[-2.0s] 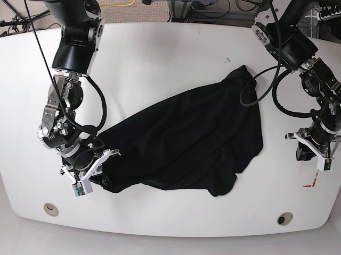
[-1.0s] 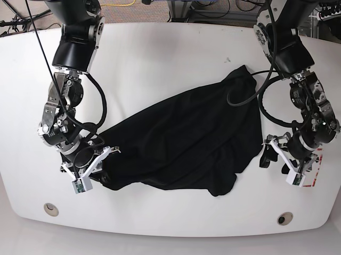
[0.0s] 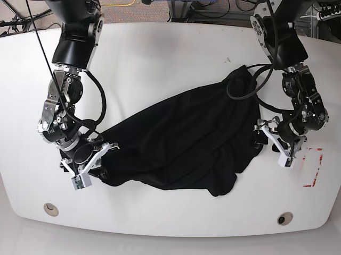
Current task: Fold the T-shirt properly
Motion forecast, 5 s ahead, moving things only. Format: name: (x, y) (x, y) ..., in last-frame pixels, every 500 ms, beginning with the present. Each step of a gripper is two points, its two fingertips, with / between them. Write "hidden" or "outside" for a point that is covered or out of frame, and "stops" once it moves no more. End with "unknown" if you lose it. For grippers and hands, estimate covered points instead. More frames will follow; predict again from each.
black T-shirt: (186, 140) (186, 140) (186, 140) (186, 140) (186, 139) (185, 139) (186, 140) (185, 145) (182, 152) (183, 171) (189, 179)
robot's left gripper: (272, 154)/(253, 150) (265, 157)/(249, 156) (260, 154)/(244, 154) (257, 151)/(242, 150) (251, 149)/(245, 149) (249, 147)/(247, 147) (251, 151)/(250, 151) (256, 160)/(255, 160) (267, 166)/(266, 166) (287, 192)/(287, 192) (305, 212)/(304, 212)
robot's right gripper: (109, 180)/(108, 180) (109, 178)/(108, 179) (109, 178)/(108, 178) (109, 178)/(108, 178) (109, 177)/(108, 178) (109, 178)/(108, 178) (108, 180)/(107, 181) (106, 193)/(104, 193) (104, 198)/(102, 199) (95, 211)/(94, 211) (87, 229)/(85, 230)

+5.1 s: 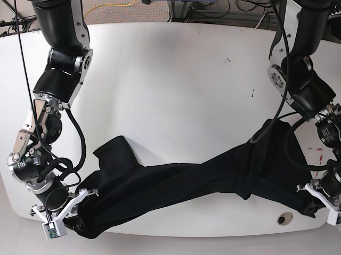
black T-shirt: (191, 180) (194, 202) (194, 219) (197, 236) (197, 246) (194, 231) (194, 194) (197, 154) (197, 132) (202, 126) (206, 119)
robot's left gripper: (308, 215)/(307, 215) (325, 240)/(324, 240) outside outside outside outside (326, 254)/(325, 254) (310, 193)/(309, 193) (302, 136)/(301, 136) (311, 138)/(311, 138) (317, 108)/(316, 108)
robot's right gripper: (84, 233)/(83, 233) (76, 248)/(75, 248) outside outside outside outside (45, 228)/(44, 228) (67, 172)/(66, 173) (84, 121)/(83, 121) (81, 121)/(80, 122) (85, 96)/(84, 96)

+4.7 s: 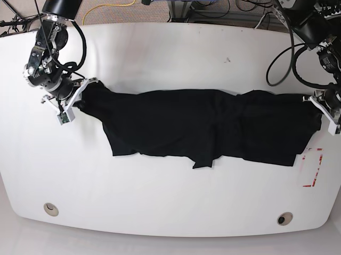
black T-shirt: (206, 125) (207, 116) (207, 107) (208, 103) stops
robot's left gripper: (313, 119)/(312, 119) (316, 99)/(315, 98) (314, 96)/(314, 96) (314, 100)/(313, 100) (314, 96)/(313, 96) (314, 96)/(313, 96) (320, 95)/(308, 93) (322, 103)/(303, 100) (330, 124)/(311, 124) (330, 118)/(317, 116) (330, 125)/(312, 124)
robot's right gripper: (85, 109)/(84, 110) (85, 91)/(84, 91) (85, 85)/(84, 86) (88, 86)/(87, 86) (89, 84)/(88, 84) (89, 80)/(88, 80) (89, 79)/(88, 80) (89, 80)/(88, 80) (89, 80)/(88, 81) (89, 80)/(88, 80) (91, 79)/(90, 79)

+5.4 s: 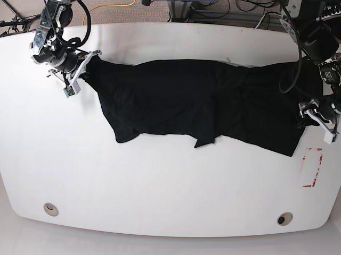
robot's left gripper: (312, 129)/(295, 130) (303, 126)/(287, 127) (301, 124)/(285, 126) (299, 125)/(282, 123) (315, 131)/(296, 127) (320, 131)/(299, 124) (309, 107)/(304, 105) (306, 113)/(295, 108) (309, 135)/(290, 130) (294, 142)/(273, 139) (292, 142)/(273, 140)

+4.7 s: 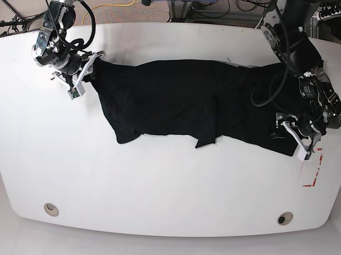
robot's left gripper: (293, 142)/(271, 140) (289, 144)/(271, 143) (282, 147)/(273, 146) (283, 150)/(265, 148) (269, 144)/(252, 140) (277, 143)/(260, 139) (302, 143)/(283, 141) (322, 145)/(302, 142) (331, 143)/(311, 141) (331, 142)/(311, 140) (326, 140)/(307, 139)
robot's right gripper: (96, 80)/(90, 82) (95, 82)/(89, 84) (96, 81)/(90, 83) (96, 75)/(89, 77) (101, 84)/(76, 92) (100, 92)/(74, 101) (102, 96)/(75, 104) (121, 126)/(94, 134) (145, 122)/(120, 132) (156, 113)/(131, 122) (157, 113)/(140, 119)

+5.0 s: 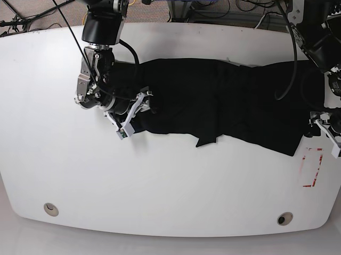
black T-shirt: (212, 100) (211, 100) (211, 101) (210, 102) (208, 102) (208, 102) (209, 102) (209, 103) (209, 103) (209, 103) (202, 108)
robot's left gripper: (326, 140)/(307, 139) (325, 134)/(306, 133) (325, 133)/(306, 133) (324, 129)/(305, 128) (321, 128)/(302, 127) (316, 122)/(297, 122) (309, 120)/(293, 121) (302, 127)/(285, 128) (292, 125)/(287, 125) (291, 123)/(290, 123) (302, 134)/(301, 134)
robot's right gripper: (157, 113)/(140, 119) (151, 114)/(145, 116) (149, 115)/(147, 115) (145, 116)/(143, 117) (146, 116)/(144, 117) (145, 116)/(143, 117) (145, 116)/(143, 116) (145, 116)/(143, 116) (144, 116)/(142, 117) (142, 118)/(140, 119) (136, 121)/(134, 122)

